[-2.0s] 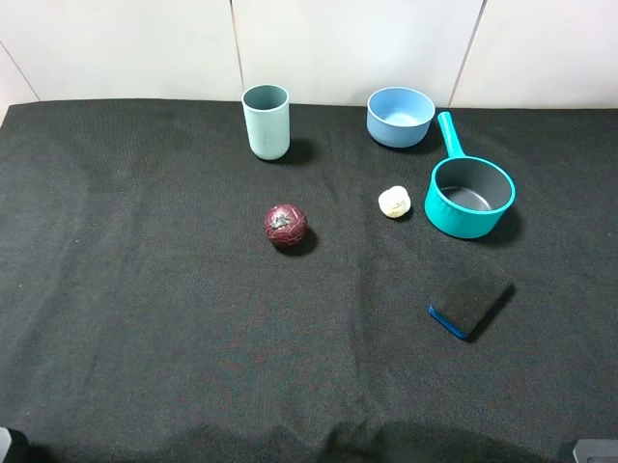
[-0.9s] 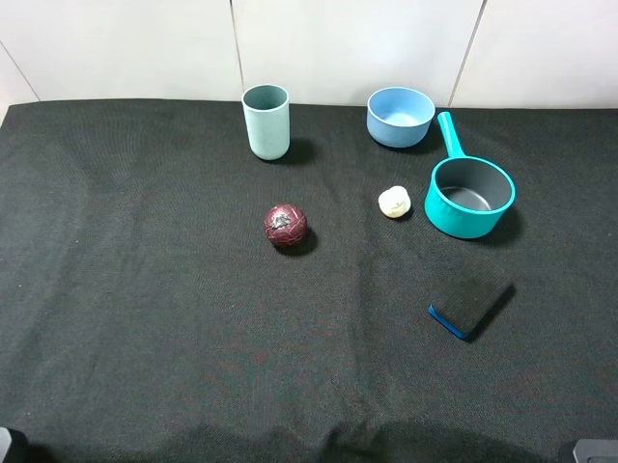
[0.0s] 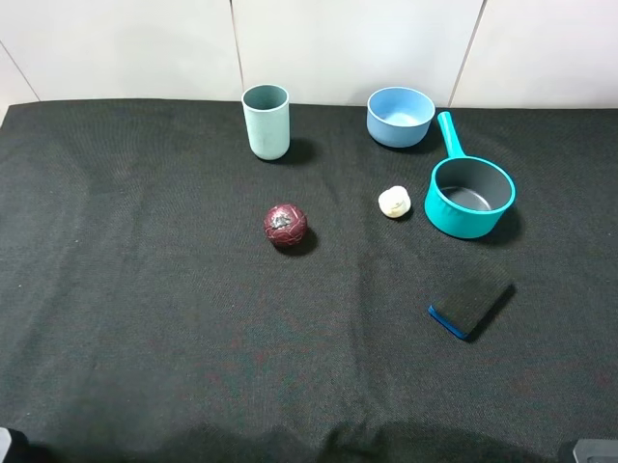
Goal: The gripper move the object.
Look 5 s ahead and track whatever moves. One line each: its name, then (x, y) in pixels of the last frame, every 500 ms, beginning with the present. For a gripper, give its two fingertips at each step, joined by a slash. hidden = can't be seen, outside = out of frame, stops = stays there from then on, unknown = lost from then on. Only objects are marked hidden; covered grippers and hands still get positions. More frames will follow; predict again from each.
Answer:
black robot gripper: outside outside (53, 232)/(56, 235) (134, 205)/(138, 208) (215, 197)/(219, 199) (296, 193)/(301, 196) (358, 205)/(363, 208) (416, 222)/(421, 225) (453, 241)/(458, 244) (470, 257)/(477, 261) (473, 265)/(494, 283)

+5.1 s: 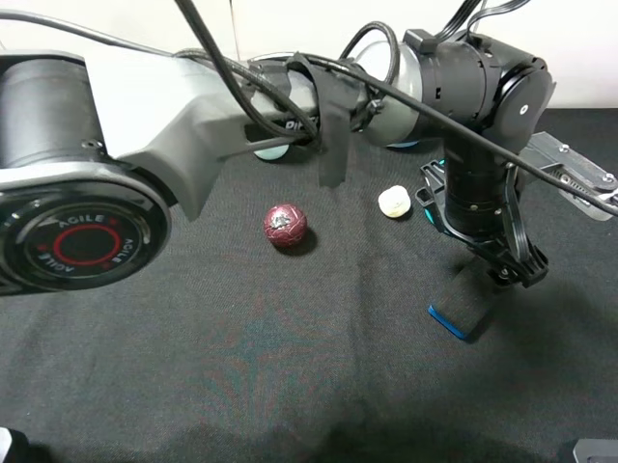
black and blue board eraser: (471, 302) (471, 302) (471, 302) (471, 302) (471, 302) (471, 302) (471, 302) (468, 303) (471, 293) (479, 278) (499, 252)
black robot gripper: (473, 266)/(497, 287) (464, 271)/(498, 298) (455, 275)/(499, 310) (448, 277)/(496, 316) (443, 281)/(491, 322) (446, 284)/(489, 321) (453, 288)/(487, 317) (453, 289)/(484, 317) (456, 279)/(488, 308) (463, 265)/(498, 293) (482, 238)/(519, 268)

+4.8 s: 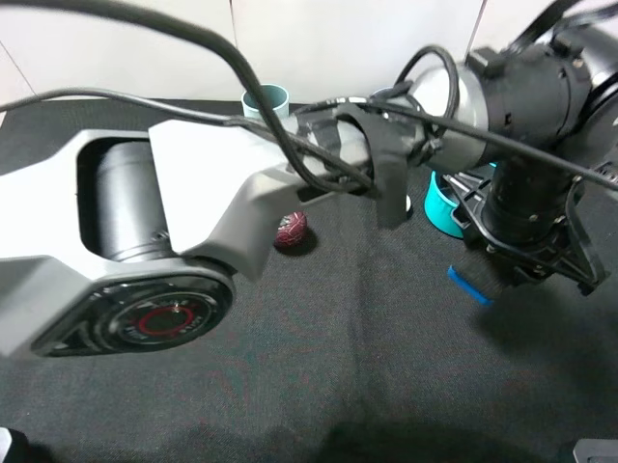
black and blue board eraser: (493, 264) (507, 233) (490, 207) (445, 180) (389, 152) (319, 142) (249, 132) (204, 115) (161, 88) (138, 77) (139, 94)
black robot gripper: (476, 251)/(513, 280) (489, 220)/(528, 250) (471, 193)/(510, 223) (425, 169)/(467, 198) (369, 141)/(413, 171) (299, 133)/(343, 160) (228, 125)/(274, 149) (182, 110)/(228, 131) (141, 88)/(187, 104) (118, 79)/(164, 91) (122, 95)/(162, 103)

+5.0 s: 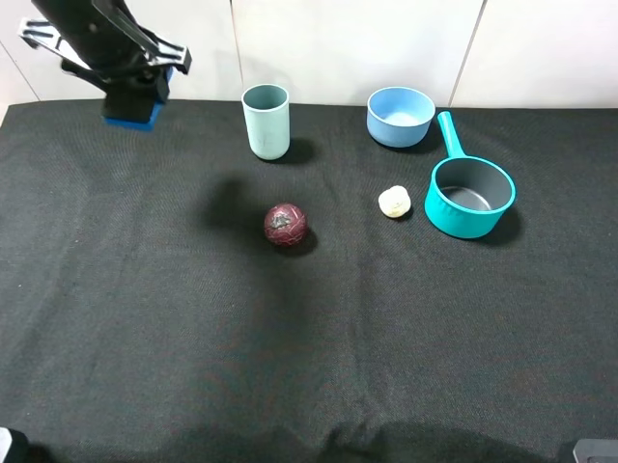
black and blue board eraser: (139, 94) (172, 125) (193, 140) (192, 144) (194, 145) (196, 143) (197, 146) stops
black robot gripper: (122, 95)/(162, 103) (159, 127)/(195, 134) (180, 142)/(211, 147) (179, 144)/(210, 149) (180, 145)/(211, 150) (181, 143)/(213, 148) (173, 143)/(219, 148) (164, 145)/(223, 149) (152, 140)/(214, 142) (138, 133)/(205, 134) (124, 136)/(196, 137)

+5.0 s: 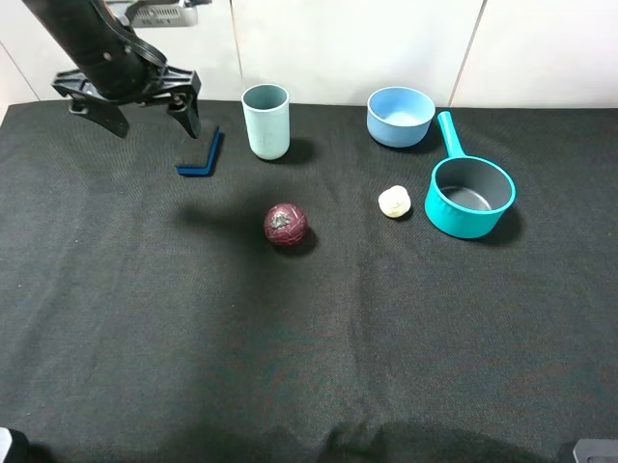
black robot gripper: (124, 136)/(196, 137) (69, 109)/(154, 115) (14, 83)/(112, 93) (2, 54)/(57, 62) outside outside outside outside outside outside outside

